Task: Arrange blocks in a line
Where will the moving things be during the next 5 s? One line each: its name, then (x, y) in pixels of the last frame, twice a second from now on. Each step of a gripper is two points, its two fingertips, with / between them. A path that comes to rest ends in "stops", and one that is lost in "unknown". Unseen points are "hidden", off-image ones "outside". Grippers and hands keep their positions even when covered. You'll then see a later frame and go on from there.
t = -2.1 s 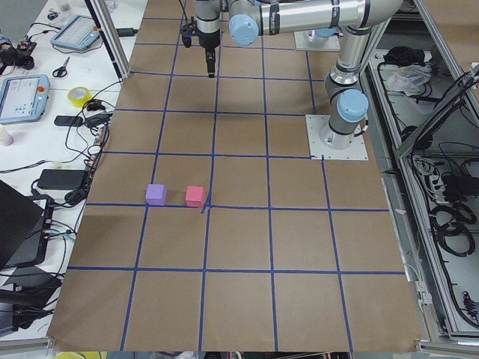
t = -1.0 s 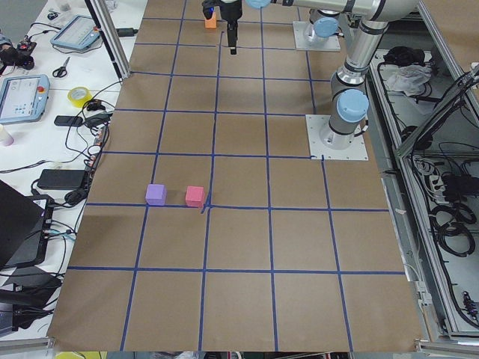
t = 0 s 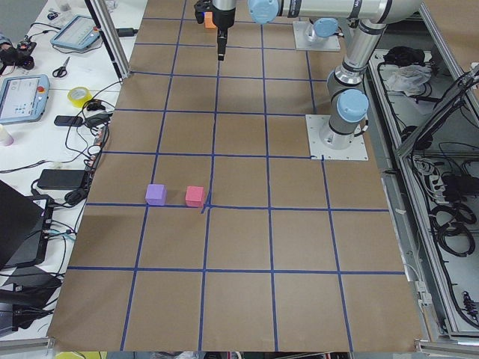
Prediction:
orange block: (210, 21) (210, 21) (210, 21) (210, 21) (210, 21) (210, 21) (210, 20) (210, 18) (208, 19) (204, 38) (201, 57)
robot's right gripper: outside outside outside (208, 4)/outside (207, 11)/(206, 2) (209, 19)/(207, 11) (211, 24)/(209, 16) (210, 22)/(209, 18) (209, 19)/(209, 13) (202, 38)/(203, 32) (198, 61)/(200, 55)

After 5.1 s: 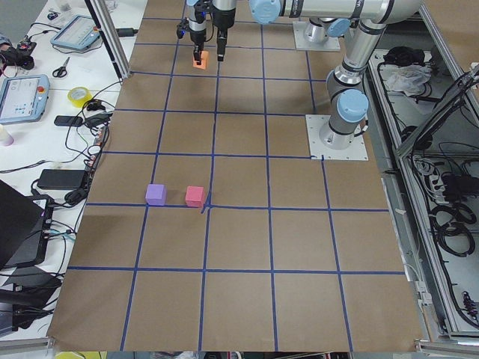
orange block: (201, 60) (203, 72) (204, 78) stops
robot's left gripper: (220, 62)/(221, 47) (221, 62)/(221, 47) (220, 62)/(221, 48) (220, 63)/(221, 49) (216, 80)/(217, 65) (206, 98)/(206, 84) (200, 78)/(202, 65) (198, 82)/(202, 70) stops
robot's right gripper: (199, 64)/(201, 58) (202, 80)/(204, 73) (199, 84)/(202, 75) (198, 73)/(202, 63) (201, 40)/(205, 31) (206, 10)/(208, 1) (215, 1)/outside (220, 2)/outside outside outside outside

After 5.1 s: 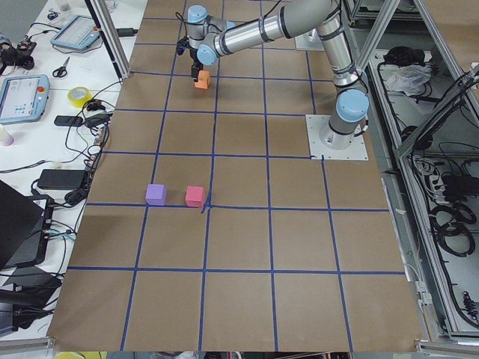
orange block: (201, 79) (201, 79) (201, 79) (196, 80) (190, 84) (180, 111) (169, 138) (165, 165) (167, 180) (170, 186) (172, 189)
robot's left gripper: (197, 83)/(201, 72) (199, 85)/(204, 74) (199, 86)/(204, 76) (199, 83)/(202, 77) (183, 92)/(185, 85) (170, 117)/(172, 110) (163, 149)/(167, 141) (161, 174)/(166, 165) (163, 186)/(167, 176) (168, 193)/(171, 183) (170, 196)/(172, 185)

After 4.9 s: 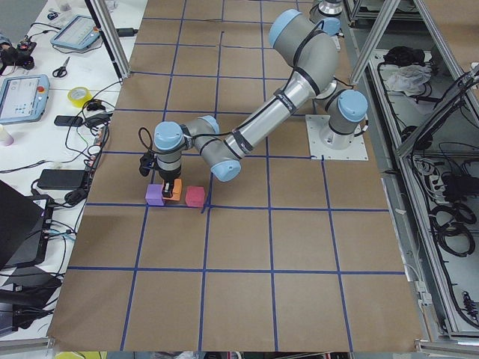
robot's left gripper: (170, 196)/(172, 185) (171, 198)/(174, 187) (174, 200)/(176, 189) (175, 201)/(177, 190) (176, 202)/(178, 191) (177, 203)/(179, 191) (176, 207)/(180, 187) (173, 199)/(178, 180) (182, 166)/(188, 145) (205, 129)/(210, 109) (215, 107)/(220, 88)

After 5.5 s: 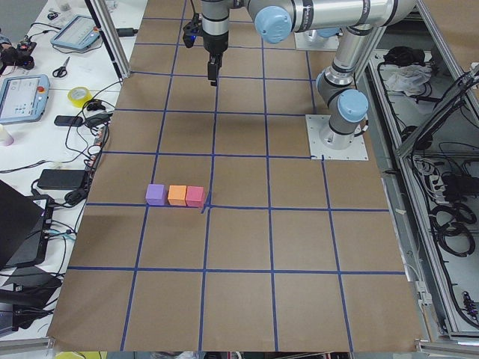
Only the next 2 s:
robot's left gripper: (214, 82)/(218, 65) (219, 64)/(221, 49) (221, 56)/(223, 42) stops

